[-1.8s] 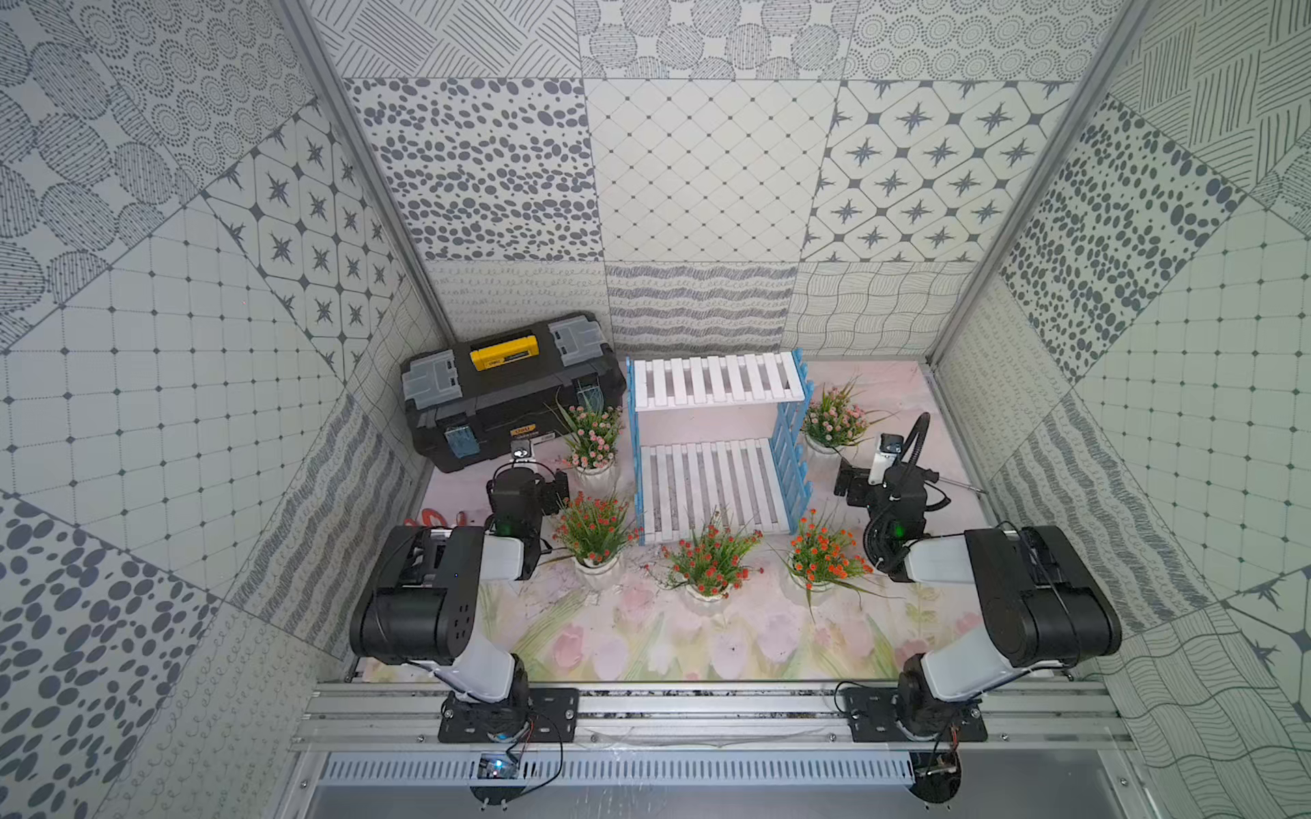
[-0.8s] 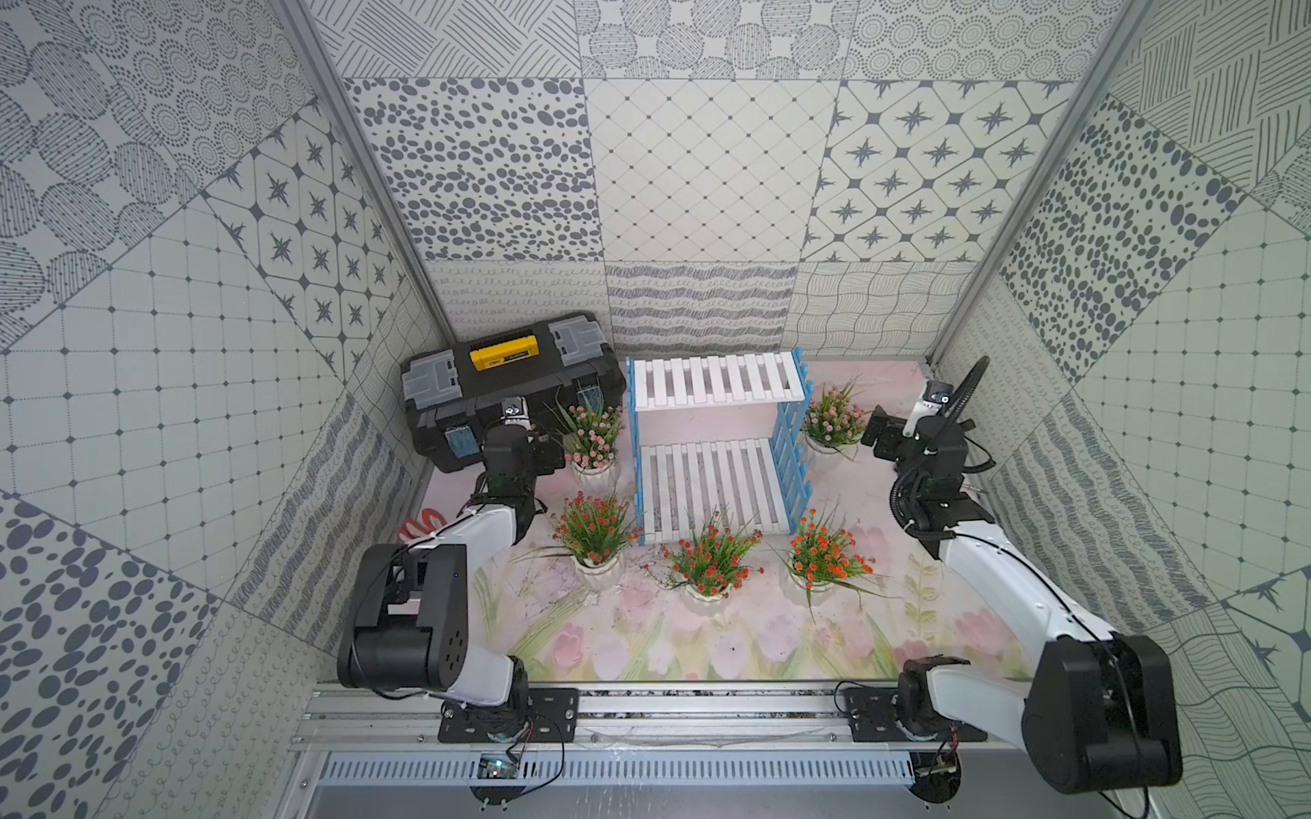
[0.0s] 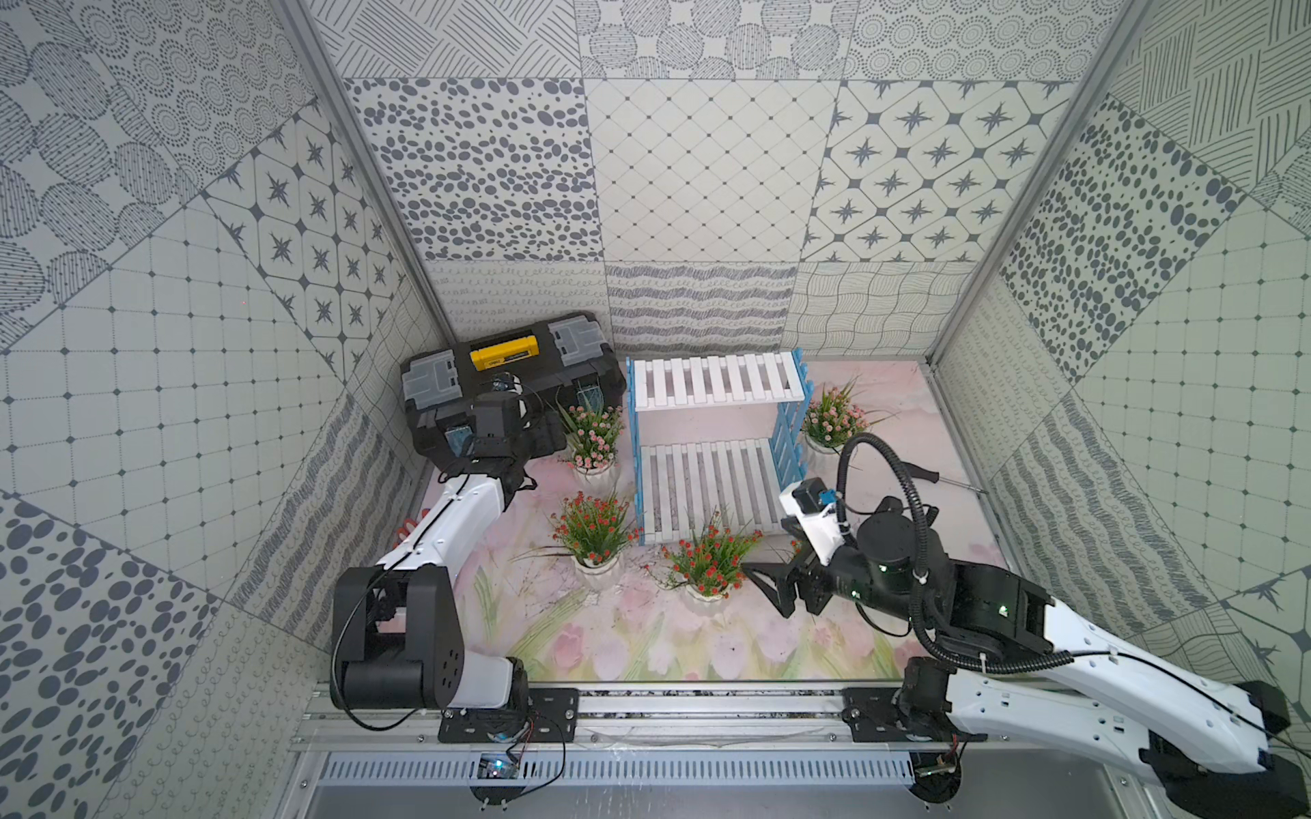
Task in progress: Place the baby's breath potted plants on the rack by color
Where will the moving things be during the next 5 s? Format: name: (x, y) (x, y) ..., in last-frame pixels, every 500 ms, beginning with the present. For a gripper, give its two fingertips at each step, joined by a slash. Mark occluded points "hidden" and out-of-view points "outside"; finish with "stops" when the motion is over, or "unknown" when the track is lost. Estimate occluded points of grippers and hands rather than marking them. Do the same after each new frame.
red-flowered plant in white pot: (711, 561) (711, 561) (711, 561) (711, 561) (708, 560) (705, 558) (703, 557) (706, 551) (709, 545) (690, 488) (676, 463)
robot's right gripper: (743, 565)/(782, 524) (724, 633)/(767, 592) (716, 620)/(756, 587) (699, 610)/(738, 574) (687, 594)/(729, 562) (681, 587)/(724, 557) (678, 577)/(721, 549) (680, 565)/(720, 542) (688, 563)/(729, 536) (677, 499)/(720, 478) (661, 489)/(701, 471)

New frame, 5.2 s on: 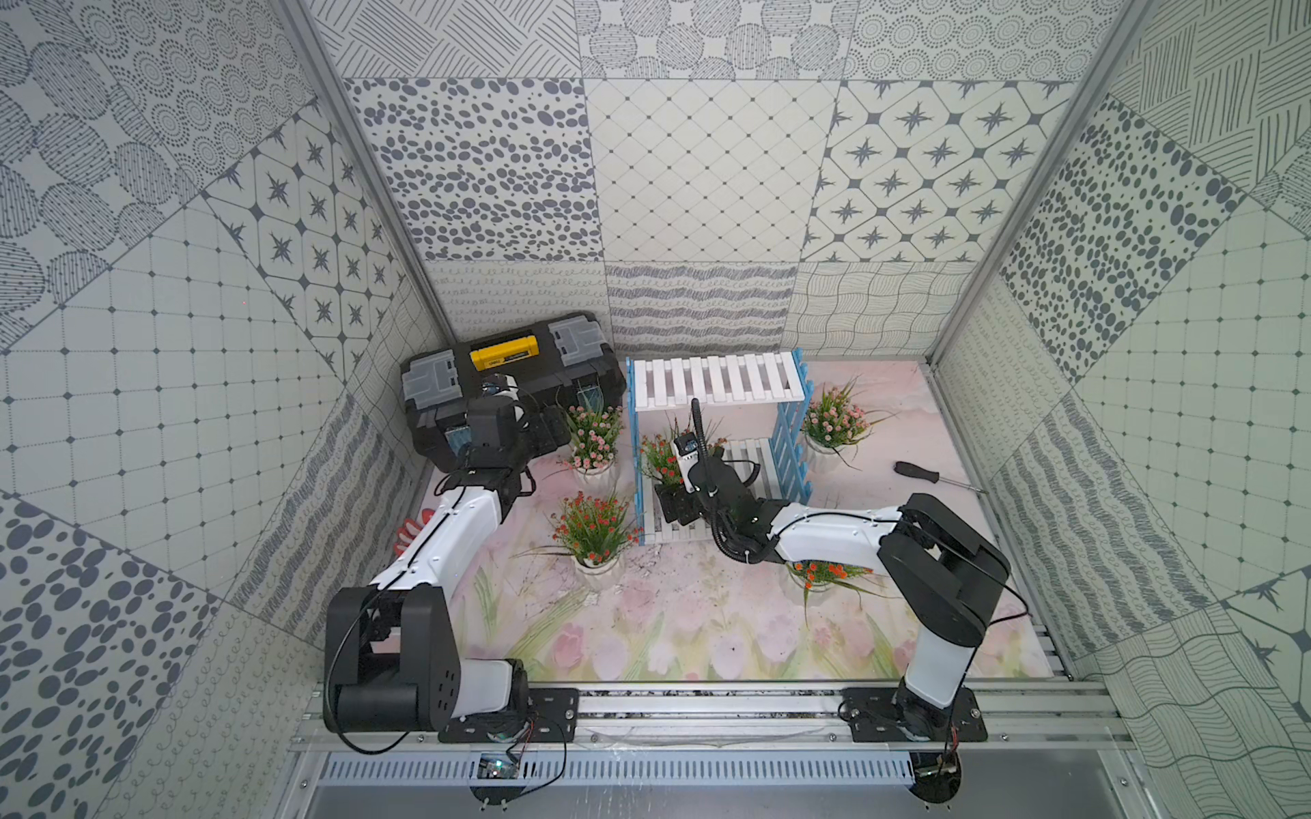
robot's right gripper: (656, 486)/(695, 467) (646, 472)/(684, 452) (647, 461)/(686, 442) (646, 465)/(688, 446) (653, 484)/(694, 462) (667, 496)/(709, 466) (647, 613)/(668, 561) (601, 605)/(628, 555) (576, 579)/(608, 533) (568, 566)/(602, 521) (569, 564)/(603, 521)

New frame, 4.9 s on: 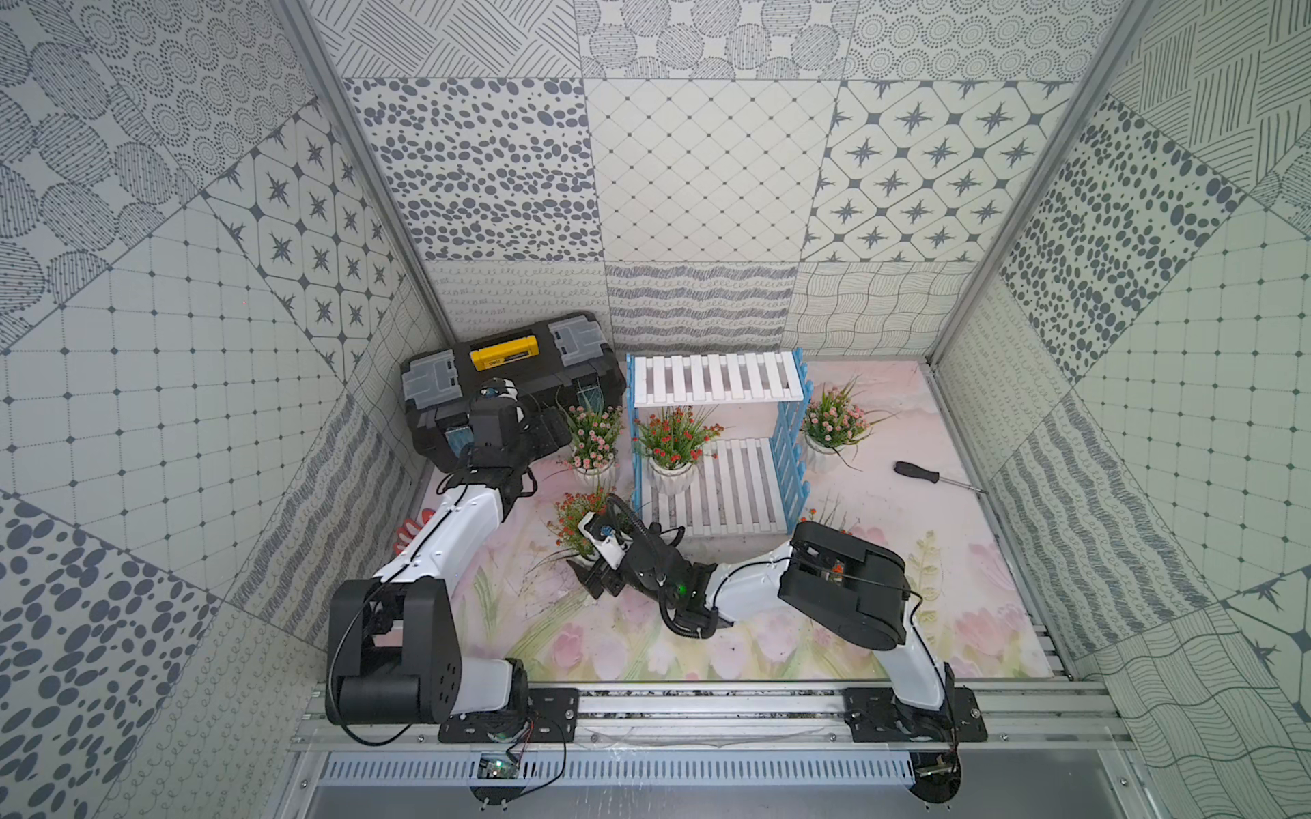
red-flowered plant in white pot: (586, 530) (586, 530) (589, 532) (590, 536) (595, 536) (643, 525) (701, 487) (729, 461) (735, 450) (745, 445) (751, 446)
robot's right gripper: (567, 563)/(602, 519) (572, 565)/(604, 523) (573, 567)/(604, 526) (573, 576)/(602, 531) (575, 582)/(603, 531) (618, 576)/(651, 525) (676, 516)/(722, 487) (700, 480)/(747, 465) (705, 455)/(751, 448) (719, 449)/(765, 447) (725, 451)/(770, 452)

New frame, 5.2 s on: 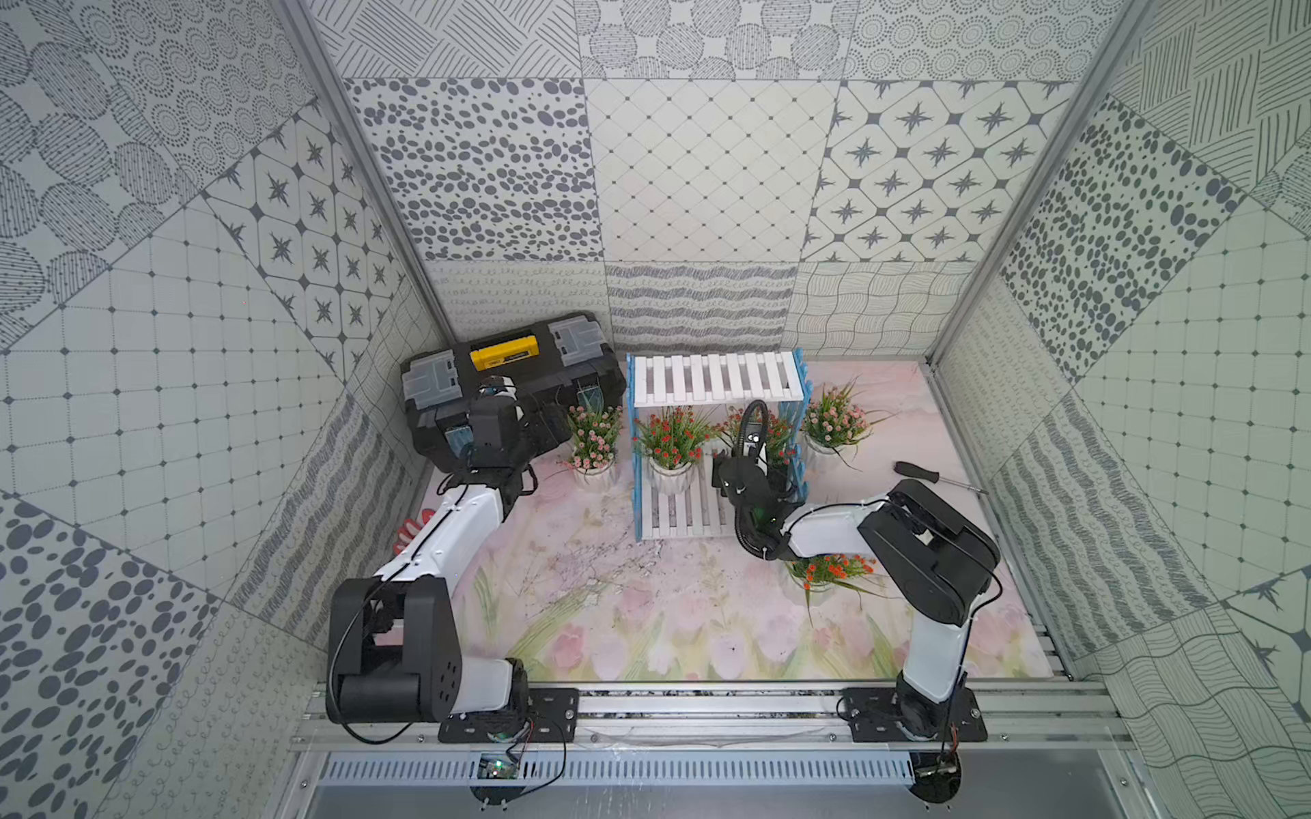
robot's left gripper: (524, 429)/(564, 410) (524, 429)/(564, 410) (525, 432)/(564, 413) (524, 431)/(564, 412) (524, 431)/(564, 411) (524, 427)/(565, 408) (539, 420)/(585, 409) (636, 455)/(678, 477) (709, 525)/(737, 566) (742, 545)/(765, 591) (779, 546)/(800, 597)
robot's right gripper: (725, 451)/(771, 454) (722, 457)/(770, 460) (719, 467)/(768, 469) (716, 476)/(765, 476) (704, 500)/(754, 494) (693, 495)/(747, 477) (752, 411)/(807, 400) (823, 367)/(875, 371) (864, 350)/(911, 362) (867, 357)/(911, 370) (866, 360)/(907, 372)

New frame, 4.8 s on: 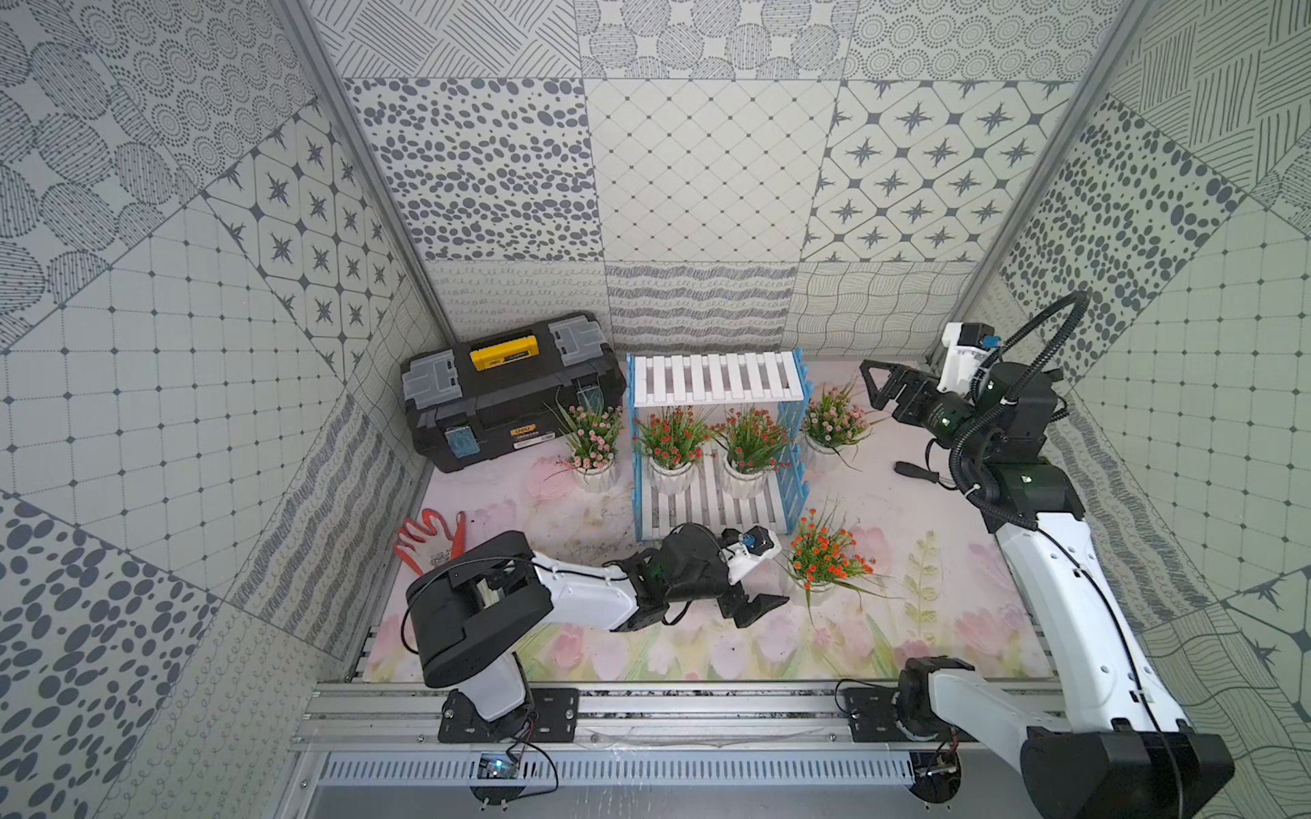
orange-red-flowered plant in white pot: (823, 555) (823, 555) (823, 555) (823, 555) (823, 557) (824, 559) (825, 561) (824, 561) (817, 556) (805, 552) (776, 535)
robot's left gripper: (766, 550)/(787, 600) (786, 540)/(808, 594) (799, 541)/(820, 595) (804, 545)/(824, 599) (807, 545)/(827, 597) (819, 543)/(838, 595) (823, 545)/(842, 593) (825, 545)/(843, 591) (813, 541)/(831, 583) (800, 540)/(820, 581) (770, 518)/(795, 558)

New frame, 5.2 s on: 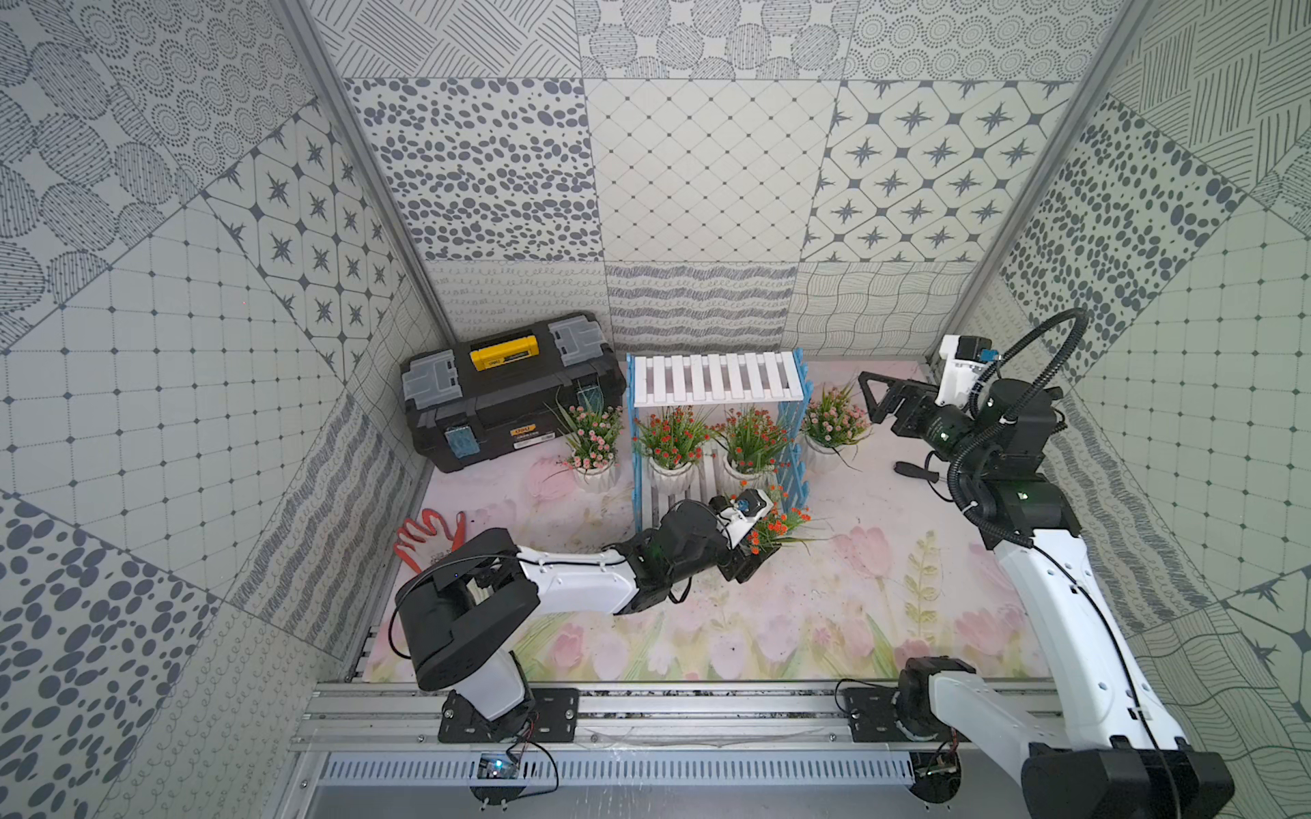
orange-red-flowered plant in white pot: (760, 524) (738, 505) (727, 495) (720, 490) (713, 487) (708, 484) (716, 479) stops
robot's left gripper: (752, 508)/(779, 545) (715, 489)/(748, 519) (699, 479)/(735, 502) (695, 472)/(733, 492) (690, 476)/(728, 492) (691, 474)/(729, 487) (700, 470)/(742, 485) (700, 468)/(748, 485) (698, 472)/(745, 490) (692, 489)/(740, 510) (696, 503)/(740, 537)

